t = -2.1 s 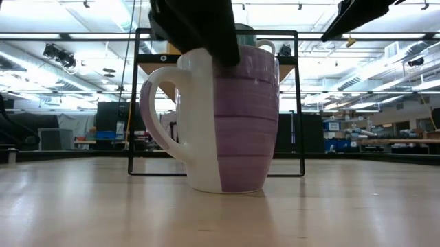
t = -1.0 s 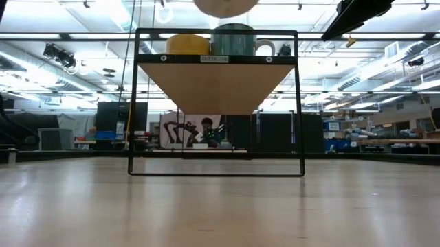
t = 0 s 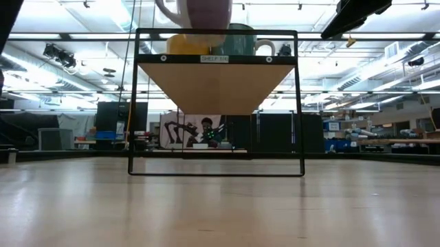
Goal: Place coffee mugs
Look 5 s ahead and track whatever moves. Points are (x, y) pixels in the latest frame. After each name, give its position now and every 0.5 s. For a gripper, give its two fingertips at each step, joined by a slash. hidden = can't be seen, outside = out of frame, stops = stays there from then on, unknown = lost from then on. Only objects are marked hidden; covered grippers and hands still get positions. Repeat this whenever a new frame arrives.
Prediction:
purple and white mug: (201, 14) (193, 24) (192, 28) (194, 28) (195, 29) (195, 29) (195, 29) (195, 29) (196, 30) (198, 31) (199, 32)
robot's left gripper: outside (184, 6)/(181, 4) (190, 14)/(180, 7) (203, 7)/outside (198, 8)/outside (199, 7)/outside outside outside (160, 23)/(153, 19) (165, 27)/(162, 24) (168, 28)/(169, 26)
robot's right gripper: (330, 29)/(322, 38) (329, 26)/(321, 35) (327, 23)/(319, 32) (326, 22)/(318, 31) (326, 22)/(318, 31) (325, 21)/(317, 31) (325, 21)/(317, 31) (325, 21)/(317, 30) (324, 19)/(316, 29) stops

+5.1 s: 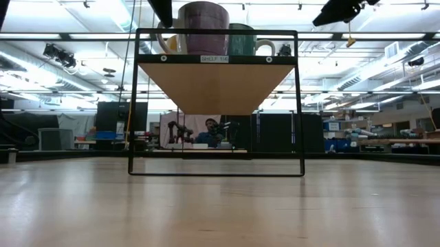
robot's left gripper: (169, 28)/(169, 26) (170, 23)/(169, 22) (167, 16)/(164, 15) (157, 11)/(152, 7) (155, 10)/(149, 5) outside outside outside outside outside outside
robot's right gripper: (323, 13)/(314, 25) (288, 9)/(281, 22) (246, 24)/(245, 34) (226, 35)/(228, 45) (224, 23)/(224, 35) outside/(250, 14) (304, 4)/(288, 23) outside/(349, 28) outside outside/(434, 7) outside/(407, 90)

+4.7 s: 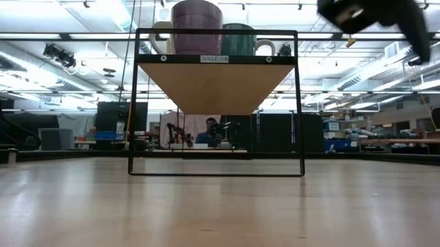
pink ribbed mug: hidden (430, 118) (434, 123) (438, 128) hidden hidden hidden hidden hidden hidden (438, 121)
robot's right gripper: outside/(439, 56) outside/(378, 93) (421, 101)/(376, 105) outside/(395, 113) outside/(420, 107) outside outside outside outside outside outside

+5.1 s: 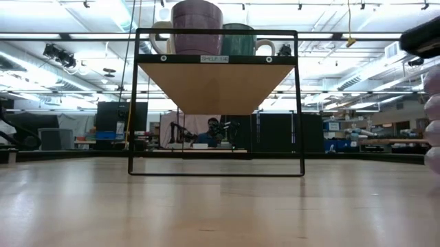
purple and white mug: (192, 31) (192, 31) (192, 31) (192, 31) (191, 31) (190, 31) (188, 31) (185, 31) stops
pink ribbed mug: (438, 121) (416, 72) (335, 33) (292, 21) (283, 24) (274, 28) (266, 31) (264, 30) (262, 30) (265, 32) (265, 33)
robot's right gripper: outside outside (346, 21)/(342, 24) outside/(296, 2) (287, 8)/(284, 11) (269, 3)/(267, 6) (270, 11)/(267, 14) (263, 7)/(261, 10) (269, 9)/(266, 12) (275, 15)/(272, 18) (273, 26)/(270, 29)

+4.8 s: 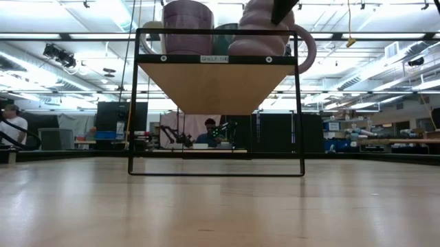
pink ribbed mug: (267, 33) (262, 32) (256, 32) (252, 32) stops
robot's left gripper: outside outside outside outside outside outside (119, 27)/(113, 18) (117, 39)/(114, 35) (112, 36)/(111, 36) stops
robot's right gripper: (275, 25)/(272, 27) (265, 22)/(260, 26) (261, 9)/(249, 18) outside outside/(302, 0) outside/(322, 6) (330, 18)/(322, 29) (326, 50)/(322, 55) (323, 69)/(321, 74) stops

